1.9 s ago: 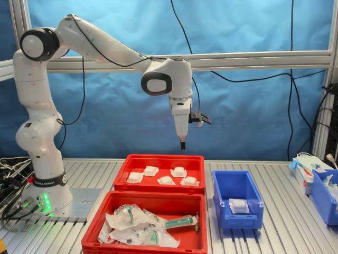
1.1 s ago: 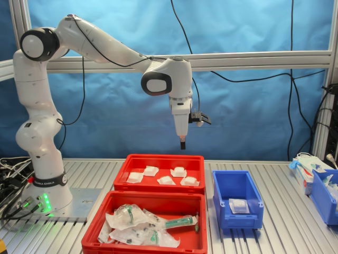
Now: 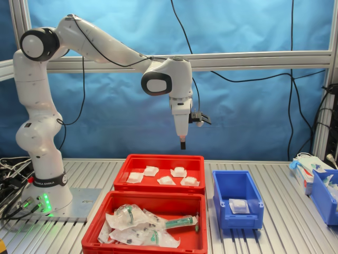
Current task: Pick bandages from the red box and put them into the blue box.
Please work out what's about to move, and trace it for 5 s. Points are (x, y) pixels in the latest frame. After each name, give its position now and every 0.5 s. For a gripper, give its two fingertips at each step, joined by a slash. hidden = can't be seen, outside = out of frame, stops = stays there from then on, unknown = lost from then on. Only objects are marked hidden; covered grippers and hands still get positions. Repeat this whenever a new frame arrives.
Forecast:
gripper: (184, 145)/(184, 136) (184, 145)/(184, 136) (184, 143)/(183, 135) (179, 142)/(177, 134) (182, 149)/(179, 140) (184, 160)/(181, 152) (184, 161)/(181, 152) (182, 166)/(179, 157) (178, 173)/(176, 163) (182, 172)/(181, 162) (190, 173)/(189, 163)

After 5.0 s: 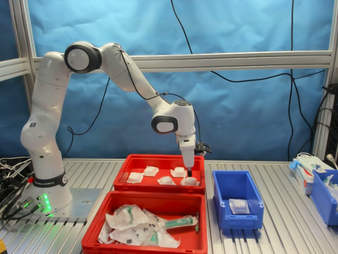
gripper: (190, 173)/(189, 163) (195, 176)/(193, 166) (195, 178)/(193, 168) (193, 181)/(191, 172) (190, 182)/(187, 173) (190, 180)/(187, 171) (191, 182)/(188, 173) stops

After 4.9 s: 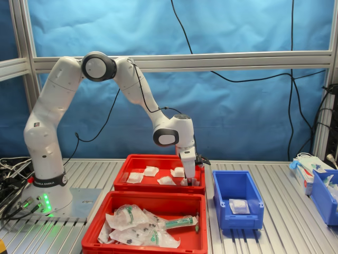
white packaged bandage: (190, 182) (190, 182) (190, 182) (191, 182) (191, 182) (191, 181) (191, 180) (189, 178) (188, 176) (187, 161) (197, 155)
gripper: (190, 184)/(187, 176) (190, 184)/(187, 176) (192, 185)/(189, 176) (196, 185)/(192, 176) (197, 185)/(193, 176) (196, 181)/(194, 176) (195, 179)/(195, 177) (195, 178)/(195, 177) (192, 176)/(192, 176) (191, 158)/(191, 157) (200, 151)/(199, 151)

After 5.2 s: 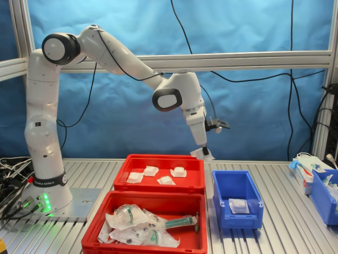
white packaged bandage: (202, 154) (216, 159) (226, 175) (229, 177) (233, 179) (235, 189) (236, 210) stops
gripper: (206, 150)/(206, 150) (220, 154)/(220, 154) (229, 169)/(229, 168) (235, 175)/(235, 174) (237, 174)/(237, 173) (237, 175)/(237, 174) (237, 177)/(237, 173) (233, 176)/(233, 168) (216, 160)/(216, 150) (201, 151)/(201, 142) (198, 153)/(199, 144)

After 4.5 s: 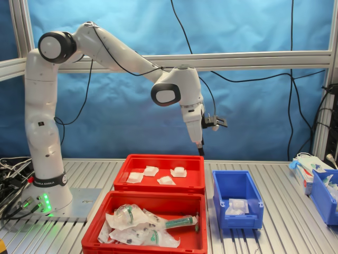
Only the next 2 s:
gripper: (201, 151)/(201, 142) (198, 153)/(199, 144) (198, 154)/(198, 145) (199, 154)/(200, 144) (195, 156)/(195, 145)

